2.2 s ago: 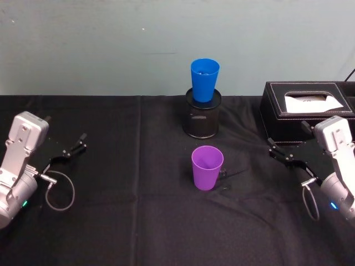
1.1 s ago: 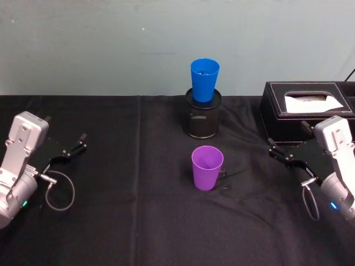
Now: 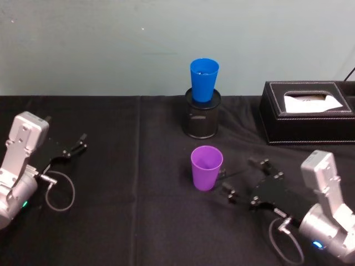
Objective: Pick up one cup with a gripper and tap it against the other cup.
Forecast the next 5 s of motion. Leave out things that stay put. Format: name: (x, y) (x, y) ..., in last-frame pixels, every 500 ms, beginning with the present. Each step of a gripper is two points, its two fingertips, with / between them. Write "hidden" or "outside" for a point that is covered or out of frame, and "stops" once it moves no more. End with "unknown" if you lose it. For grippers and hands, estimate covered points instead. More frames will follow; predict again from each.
purple plastic cup: (207, 167) (207, 167) (207, 167) (207, 167) (207, 166) (207, 165) (211, 149) (215, 127) (214, 122) stops
robot's right gripper: (226, 185)/(251, 160) (202, 182)/(225, 159) (197, 174)/(220, 152) (191, 170)/(214, 148) (191, 169)/(214, 147) (192, 166)/(210, 149) (196, 150)/(214, 132) (200, 124)/(219, 108) (199, 120)/(218, 104) stops

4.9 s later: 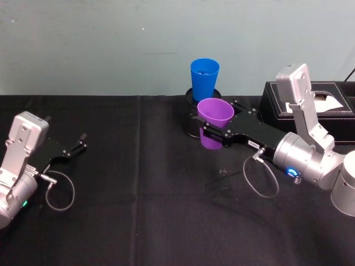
purple plastic cup: (214, 122) (214, 122) (214, 122) (214, 122) (214, 122) (214, 120) (211, 107) (209, 101) (207, 95) (206, 90) (206, 84)
robot's right gripper: (199, 120)/(218, 104) (199, 120)/(218, 104) (199, 120)/(218, 104) (199, 120)/(218, 104) (199, 120)/(218, 104) (199, 119)/(218, 103) (196, 105)/(214, 91) (190, 98)/(209, 85) (192, 91)/(211, 79) (193, 85)/(212, 74) (192, 78)/(211, 67)

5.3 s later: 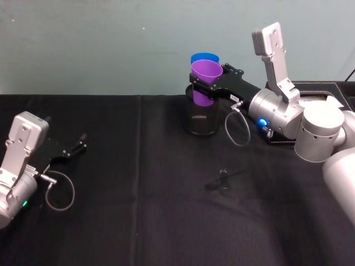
purple plastic cup: (206, 81) (206, 82) (206, 82) (206, 82) (206, 82) (206, 82) (206, 82) (207, 82) (207, 81) (206, 86) (204, 111)
robot's right gripper: (192, 77)/(211, 66) (192, 77)/(212, 66) (192, 77)/(211, 66) (192, 77)/(211, 66) (192, 77)/(211, 66) (192, 77)/(211, 66) (192, 77)/(211, 66) (192, 77)/(211, 66) (192, 77)/(211, 66) (193, 76)/(212, 64) (187, 91)/(207, 79)

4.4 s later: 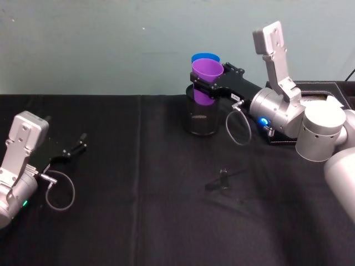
purple plastic cup: (207, 81) (205, 106) (203, 131) (204, 158) (204, 168) (204, 170) (204, 172) stops
robot's right gripper: (192, 76)/(212, 65) (190, 84)/(210, 72) (185, 126)/(204, 110) (190, 163)/(209, 145) (190, 169)/(209, 152) (189, 170)/(208, 154) (186, 174)/(212, 152) (203, 147)/(233, 128) (247, 144)/(282, 136) (248, 151)/(282, 142) (248, 150)/(282, 142)

